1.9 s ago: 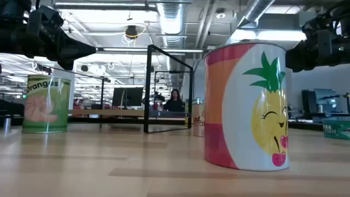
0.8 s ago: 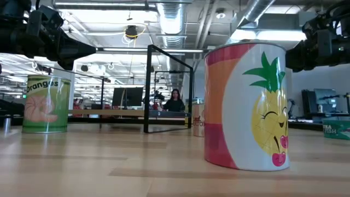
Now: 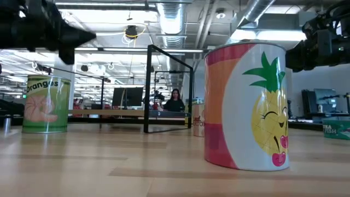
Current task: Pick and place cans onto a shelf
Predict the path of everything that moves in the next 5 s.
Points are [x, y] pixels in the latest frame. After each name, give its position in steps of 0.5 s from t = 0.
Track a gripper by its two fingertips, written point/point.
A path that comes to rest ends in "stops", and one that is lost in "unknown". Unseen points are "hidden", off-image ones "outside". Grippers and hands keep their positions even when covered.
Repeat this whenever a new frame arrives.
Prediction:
green oranges can: [46, 104] [46, 104] [46, 104] [46, 104] [48, 104] [60, 79] [92, 70] [107, 85] [106, 96] stops
robot's left gripper: [96, 36]/[96, 36] [99, 22]/[99, 22] [85, 40]/[85, 40] [42, 62]/[38, 61] [47, 80]/[40, 82] [48, 64]/[48, 64] [108, 46]/[108, 46] [113, 77]/[113, 77] [111, 86]/[111, 86] stops

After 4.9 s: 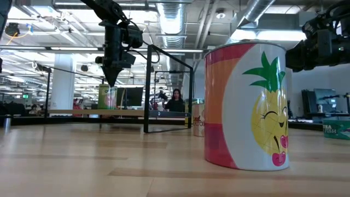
robot's left gripper: [111, 86]/[112, 86] [108, 86]/[109, 86] [107, 84]/[108, 84] [123, 52]/[124, 52] [129, 39]/[129, 38] [122, 54]/[122, 54] [122, 54]/[122, 54] [122, 56]/[122, 56] [121, 59]/[121, 59] stops
robot's right gripper: [267, 61]/[266, 62] [267, 61]/[266, 62] [267, 61]/[266, 62] [267, 61]/[266, 62] [267, 61]/[266, 62] [266, 58]/[266, 58] [268, 40]/[268, 40] [266, 80]/[267, 80] [261, 97]/[267, 97] [261, 108]/[266, 107] [254, 95]/[255, 95]

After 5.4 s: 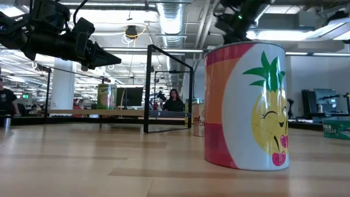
yellow-green can with red fruit: hidden [173, 70] [148, 84] [145, 91] [144, 94] [144, 96] [144, 96] [144, 96] [144, 96] [142, 96] [133, 97]
robot's left gripper: [121, 61]/[121, 61] [121, 62]/[121, 62] [120, 63]/[120, 63] [120, 63]/[120, 63] [120, 63]/[120, 63] [120, 63]/[120, 63] [120, 65]/[120, 65] [124, 63]/[124, 63] [140, 70]/[140, 69] [144, 87]/[144, 88] [136, 83]/[136, 83]
robot's right gripper: [219, 57]/[220, 58] [162, 53]/[162, 53] [143, 80]/[143, 80] [141, 80]/[141, 80] [142, 80]/[142, 81] [141, 75]/[142, 76] [173, 41]/[173, 41] [204, 42]/[204, 43] [218, 55]/[218, 55] stops

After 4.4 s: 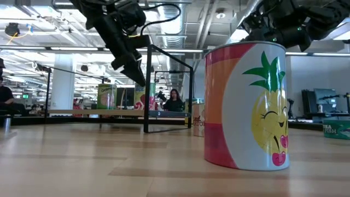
yellow-green can with red fruit: [144, 96] [135, 97] [125, 97] [122, 97] stops
robot's left gripper: [145, 84]/[144, 86] [138, 82]/[138, 82] [130, 87]/[130, 87] [129, 87]/[129, 87] [127, 88]/[128, 88] [128, 88]/[128, 88] [135, 71]/[135, 71] [137, 61]/[137, 61] [134, 58]/[134, 58] [133, 59]/[133, 58] [131, 64]/[130, 64]
robot's right gripper: [218, 58]/[218, 58] [218, 56]/[218, 57] [217, 55]/[217, 56] [217, 55]/[217, 55] [217, 55]/[217, 55] [217, 55]/[217, 55] [217, 55]/[217, 55] [215, 48]/[215, 49] [225, 51]/[224, 52] [218, 75]/[217, 77] [216, 109]/[213, 108]

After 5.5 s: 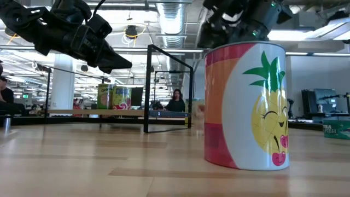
diced tomatoes can: [205, 117] [194, 78] [180, 41] [156, 74] [151, 81] [147, 88] [139, 82] [138, 77] [136, 76] [134, 73] [132, 70]
robot's left gripper: [131, 65]/[131, 65] [132, 65]/[132, 65] [133, 66]/[133, 66] [131, 71]/[131, 71] [130, 74]/[130, 74] [133, 68]/[133, 68] [133, 67]/[129, 69] [132, 67]/[130, 69] [131, 68]/[129, 70] [127, 73]/[127, 73] [130, 62]/[130, 62]
robot's right gripper: [209, 105]/[209, 105] [200, 63]/[200, 64] [180, 35]/[180, 35] [154, 73]/[154, 73] [149, 81]/[149, 81] [148, 81]/[147, 81] [143, 78]/[143, 78] [139, 66]/[139, 66] [137, 63]/[137, 63] [133, 55]/[131, 55] [181, 26]/[181, 26]

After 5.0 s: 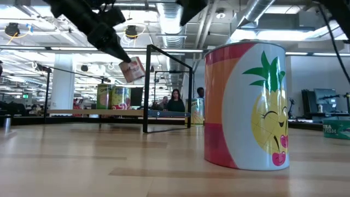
diced tomatoes can: [132, 70] [136, 91] [136, 97] [137, 97] [137, 97] [137, 100] stops
robot's left gripper: [130, 62]/[130, 62] [139, 84]/[139, 84] [139, 91]/[139, 91] [140, 91]/[140, 91] [140, 91]/[140, 91] [139, 92]/[139, 92] [139, 96]/[139, 96] [140, 95]/[140, 95] [147, 68]/[146, 68] [141, 51]/[141, 51] [134, 55]/[134, 55]
robot's right gripper: [181, 26]/[181, 26] [203, 17]/[203, 18] [211, 16]/[211, 16] [211, 17]/[211, 17] [211, 17]/[211, 17] [211, 16]/[210, 17] [211, 14]/[211, 14] [211, 13]/[211, 13] [210, 15]/[210, 15] [263, 63]/[263, 64] [338, 99]/[340, 98]

